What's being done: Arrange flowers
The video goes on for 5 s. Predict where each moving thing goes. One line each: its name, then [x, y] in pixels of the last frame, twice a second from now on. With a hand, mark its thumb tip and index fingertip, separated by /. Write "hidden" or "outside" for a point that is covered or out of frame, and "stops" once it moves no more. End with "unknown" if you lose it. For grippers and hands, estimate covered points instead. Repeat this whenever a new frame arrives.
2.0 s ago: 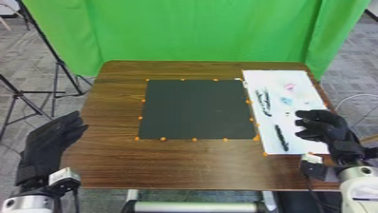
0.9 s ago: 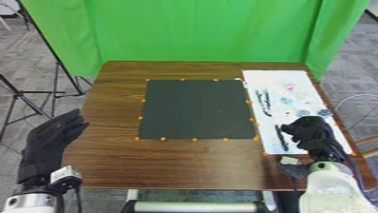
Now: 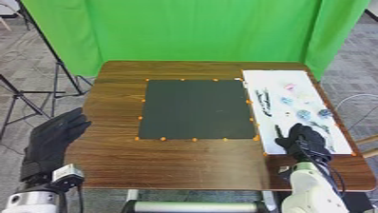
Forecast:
dense dark green leafy stem: [282, 138] [282, 138] [281, 138] [286, 137] [285, 137] [278, 134] [252, 117] [198, 96] [165, 102] [165, 110] [166, 119]
left robot hand: [91, 122]/[86, 117] [93, 121]/[88, 117] [94, 120]/[89, 116] [92, 120]/[87, 115] [89, 121]/[84, 117] [83, 121]/[77, 117] [74, 121]/[69, 116] [71, 117]/[66, 112] [80, 113]/[74, 107] [86, 110]/[81, 104] [92, 107]/[87, 101]
right robot hand: [275, 141]/[290, 133] [273, 147]/[286, 137] [275, 145]/[286, 138] [279, 144]/[287, 137] [279, 143]/[287, 137] [273, 140]/[281, 133] [248, 124]/[255, 117] [196, 105]/[200, 98] [165, 111]/[168, 104] [165, 118]/[168, 111] [165, 125]/[168, 118]

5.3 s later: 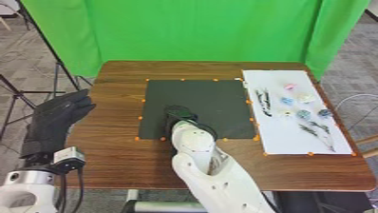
branching green sprig: [317, 133] [317, 133] [317, 133] [317, 133] [317, 133] [317, 133] [317, 133] [322, 135] [318, 121] [283, 98] [233, 107]
left robot hand: [96, 105]/[90, 99] [88, 115]/[83, 109] [80, 125]/[75, 120] [79, 130]/[74, 125] [83, 130]/[78, 125] [88, 130]/[83, 125] [90, 129]/[84, 123] [88, 129]/[84, 124] [86, 131]/[82, 126] [85, 131]/[80, 126] [88, 127]/[83, 122]
right robot hand: [165, 130]/[168, 122] [174, 112]/[181, 105] [182, 95]/[194, 87] [255, 99]/[271, 94] [312, 117]/[329, 114] [324, 133]/[342, 130] [318, 138]/[335, 133] [321, 140]/[331, 136] [316, 128]/[325, 124] [286, 103]/[294, 99] [237, 109]/[243, 105]

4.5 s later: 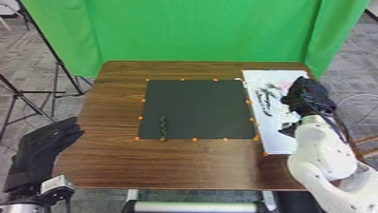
branching green sprig: [278, 96] [230, 108] [192, 118] [185, 123] stops
left robot hand: [84, 131]/[80, 126] [88, 127]/[83, 122] [91, 123]/[86, 118] [93, 123]/[88, 118] [92, 124]/[88, 119] [92, 126]/[88, 120] [90, 130]/[85, 125] [93, 131]/[88, 125] [94, 129]/[90, 123] stops
right robot hand: [282, 101]/[289, 96] [234, 110]/[240, 106] [196, 119]/[201, 114] [189, 123]/[195, 118] [184, 119]/[191, 114] [179, 115]/[188, 110] [218, 95]/[230, 89] [258, 94]/[270, 89] [265, 103]/[276, 98] [262, 107]/[272, 103] [262, 106]/[270, 103]

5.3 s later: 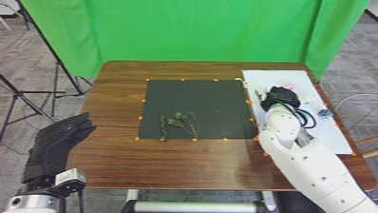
dark forked stem: [265, 102] [265, 102] [266, 101] [256, 98] [246, 95] [247, 96] hidden hidden [260, 105] [256, 99] [253, 93]
right robot hand: [262, 106]/[269, 102] [262, 106]/[268, 102] [262, 106]/[268, 102] [249, 105]/[256, 100] [236, 104]/[245, 98] [235, 102]/[245, 98] [246, 112]/[255, 108] [248, 112]/[255, 106] [253, 108]/[260, 104] [250, 102]/[256, 98] [246, 96]/[253, 92]

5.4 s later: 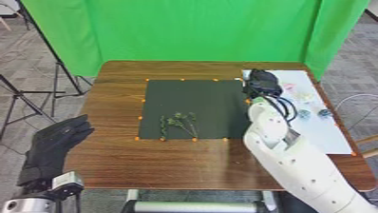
dark forked stem: [250, 88] [225, 105] [220, 120] [218, 121] stops
left robot hand: [94, 128]/[90, 123] [94, 128]/[89, 123] [94, 129]/[89, 124] [94, 130]/[90, 124] [94, 130]/[90, 124] [94, 132]/[89, 126] [94, 132]/[90, 127] [97, 131]/[92, 125] [101, 128]/[96, 123] stops
right robot hand: [243, 92]/[250, 87] [219, 109]/[226, 105] [218, 123]/[223, 118] [217, 125]/[222, 120] [216, 126]/[222, 121] [212, 123]/[222, 118] [220, 113]/[233, 108] [246, 96]/[260, 91] [288, 109]/[300, 104] [281, 114]/[292, 110] [279, 117]/[290, 112]

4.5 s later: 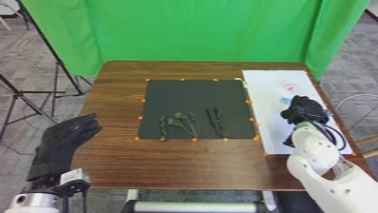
left robot hand: [102, 127]/[97, 122] [103, 126]/[98, 121] [104, 125]/[99, 121] [104, 126]/[99, 121] [103, 127]/[99, 122] [100, 128]/[95, 123] [97, 129]/[92, 124] [98, 126]/[93, 121] [99, 121]/[95, 116] [101, 118]/[97, 113] [102, 118]/[97, 113]
right robot hand: [281, 114]/[292, 110] [279, 117]/[290, 112] [278, 118]/[288, 112] [280, 117]/[287, 112] [277, 115]/[284, 110] [258, 100]/[265, 94] [197, 91]/[201, 84] [172, 98]/[175, 91] [157, 108]/[161, 102] [147, 115]/[152, 109] [144, 119]/[148, 111]

